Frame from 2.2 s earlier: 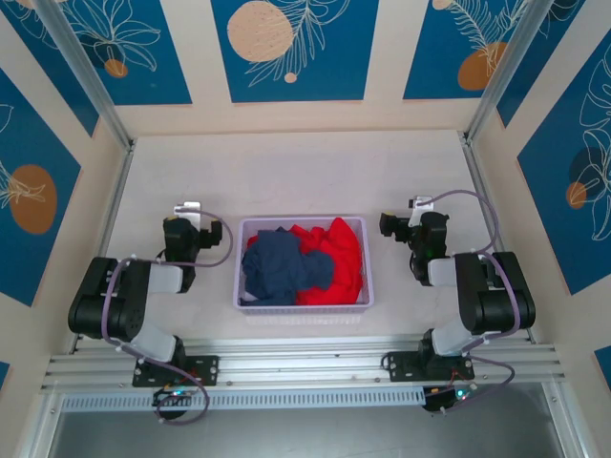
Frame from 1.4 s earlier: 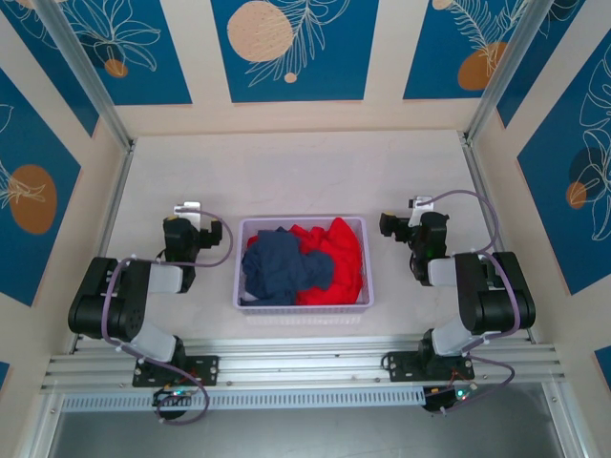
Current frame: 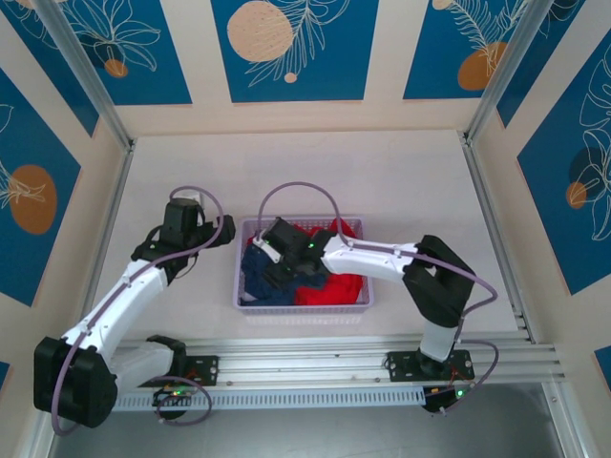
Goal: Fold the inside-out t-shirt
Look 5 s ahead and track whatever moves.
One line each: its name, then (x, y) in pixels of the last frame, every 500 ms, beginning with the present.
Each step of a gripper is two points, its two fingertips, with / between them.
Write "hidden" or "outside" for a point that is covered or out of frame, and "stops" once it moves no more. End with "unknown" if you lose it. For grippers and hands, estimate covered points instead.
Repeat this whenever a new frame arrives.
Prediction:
navy t-shirt: (281, 268) (278, 252) (365, 148) (424, 181) (405, 190) (404, 199) (390, 207) (369, 216) (363, 222) (362, 223) (370, 217)
lavender plastic basket: (303, 264) (303, 264) (303, 264) (303, 264) (290, 244) (227, 208) (170, 184) (160, 179) (153, 179) (137, 179) (134, 179)
red garment: (318, 260) (318, 260) (318, 260) (318, 260) (299, 235) (234, 198) (175, 175) (162, 173) (155, 172) (139, 173) (136, 173)
robot's left gripper: (192, 229)/(226, 223) (176, 234)/(209, 223) (217, 204)/(247, 211) (283, 201)/(295, 224) (286, 212)/(289, 217) (189, 186)/(191, 188) (108, 178)/(118, 178) (184, 148)/(205, 150) (220, 184)/(237, 185) (198, 178)/(216, 178) (304, 239)/(318, 252)
robot's right gripper: (270, 275)/(282, 262) (276, 215)/(277, 214) (392, 96)/(393, 96) (439, 102)/(440, 102) (424, 138)/(425, 138) (432, 138)/(433, 139) (396, 144)/(397, 144) (370, 159)/(372, 159) (358, 172)/(359, 172) (348, 174)/(349, 174) (382, 158)/(383, 158)

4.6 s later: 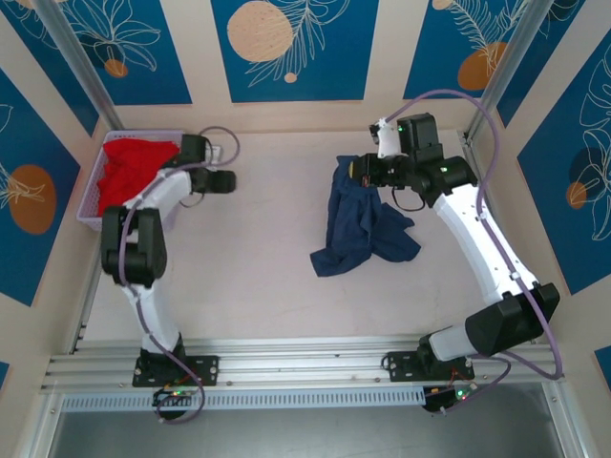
navy t-shirt: (362, 222) (372, 216) (375, 216) (352, 212) (329, 209) (305, 206) (292, 226) (291, 227) (291, 227) (313, 209) (320, 205)
robot's left gripper: (214, 184)/(232, 184) (307, 243)/(320, 256) (328, 254)/(331, 259) (284, 194)/(284, 194) (196, 105)/(196, 105) (200, 133)/(201, 133) (222, 179)/(222, 179) (212, 196)/(212, 196) (213, 195)/(214, 195) (202, 208)/(202, 208) (199, 218)/(200, 218)
robot's right gripper: (353, 169)/(354, 169) (385, 157)/(386, 157) (395, 156)/(396, 156) (406, 138)/(407, 138) (418, 106)/(419, 106) (389, 145)/(402, 146) (359, 210)/(381, 214) (358, 191)/(373, 196) (354, 179)/(360, 181) (374, 129)/(374, 129) (356, 116)/(357, 116)

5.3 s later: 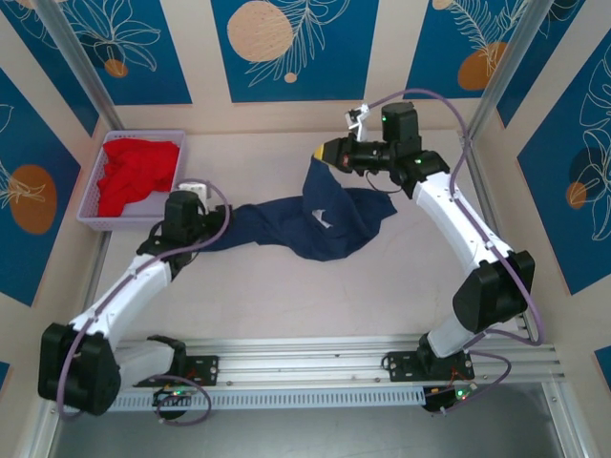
navy t-shirt: (310, 217) (310, 217) (308, 218) (301, 223) (294, 229) (292, 224) (323, 173) (306, 157) (311, 167) (315, 177) (320, 184)
robot's left gripper: (207, 211)/(228, 209) (297, 207)/(317, 223) (323, 196)/(323, 196) (277, 241)/(277, 241) (272, 252)/(272, 252) (270, 240)/(271, 240) (258, 133)/(259, 133) (243, 97)/(243, 97) (254, 252)/(254, 252) (235, 148)/(235, 148) (232, 124)/(232, 124)
robot's right gripper: (317, 153)/(317, 153) (315, 148)/(315, 149) (323, 149)/(324, 150) (363, 171)/(378, 180) (335, 209)/(352, 210) (348, 196)/(348, 196) (386, 86)/(387, 86) (387, 59)/(388, 58) (368, 207)/(368, 207) (394, 114)/(395, 114) (447, 117)/(448, 117)

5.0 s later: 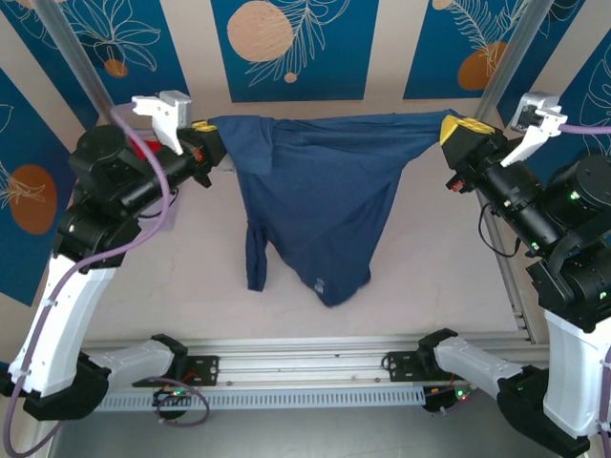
navy t-shirt: (320, 186) (325, 151) (329, 116) (329, 188) (329, 198) (324, 200) (318, 203) (312, 206) stops
robot's left gripper: (229, 124)/(229, 124) (247, 71)/(247, 71) (256, 124)/(257, 125) (288, 265)/(300, 274) (322, 261)/(334, 273) (297, 276)/(304, 281) (276, 265)/(289, 274) (319, 257)/(328, 273) (329, 265)/(330, 267) (329, 251)/(329, 251) (321, 235)/(321, 235)
robot's right gripper: (449, 117)/(450, 117) (416, 64)/(416, 64) (419, 111)/(420, 111) (405, 230)/(413, 235) (399, 213)/(410, 220) (371, 221)/(379, 228) (360, 223)/(367, 228) (374, 222)/(382, 228) (377, 224)/(385, 229) (369, 228)/(381, 232) (327, 273)/(333, 270)

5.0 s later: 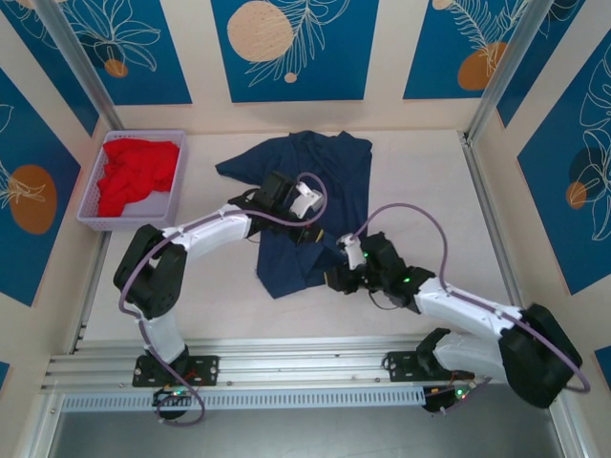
navy t-shirt: (308, 205) (307, 205) (316, 201) (323, 196) (323, 196) (322, 196) (322, 197) (321, 198) (319, 199) stops
robot's left gripper: (321, 234)/(321, 234) (319, 222)/(319, 222) (324, 202)/(324, 202) (330, 193)/(330, 193) (328, 196)/(328, 196) (327, 198)/(327, 198) (330, 196)/(330, 196) (326, 196)/(326, 196) (333, 193)/(333, 193) (334, 188)/(334, 188) (346, 182)/(346, 182)
robot's right gripper: (327, 274)/(333, 271) (329, 259)/(334, 257) (372, 238)/(377, 238) (345, 251)/(351, 248) (337, 245)/(341, 243) (337, 236)/(340, 234) (323, 233)/(325, 232) (331, 223)/(333, 222) (312, 226)/(317, 222) (301, 223)/(311, 215) (297, 216)/(311, 204)

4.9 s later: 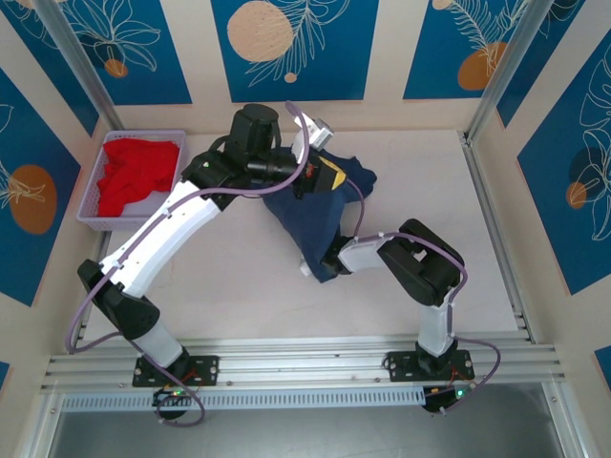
navy t-shirt: (315, 202) (323, 205) (331, 208) (335, 208) (326, 197) (319, 188) (315, 192) (316, 193) (311, 190) (307, 210) (317, 225)
robot's left gripper: (344, 178)/(344, 178) (344, 198)/(344, 198) (326, 184)/(326, 184) (334, 190)/(334, 190) (341, 175)/(341, 175) (332, 166)/(332, 166) (322, 154)/(322, 154) (326, 162)/(326, 162) (272, 152)/(272, 152) (233, 176)/(233, 176) (241, 228)/(242, 228)
robot's right gripper: (297, 219)/(310, 207) (309, 208)/(327, 197) (313, 222)/(331, 207) (314, 213)/(332, 200) (316, 208)/(334, 194) (321, 205)/(343, 189) (318, 220)/(338, 203) (325, 225)/(341, 211) (338, 224)/(338, 224) (326, 207)/(327, 207) (334, 188)/(334, 187)

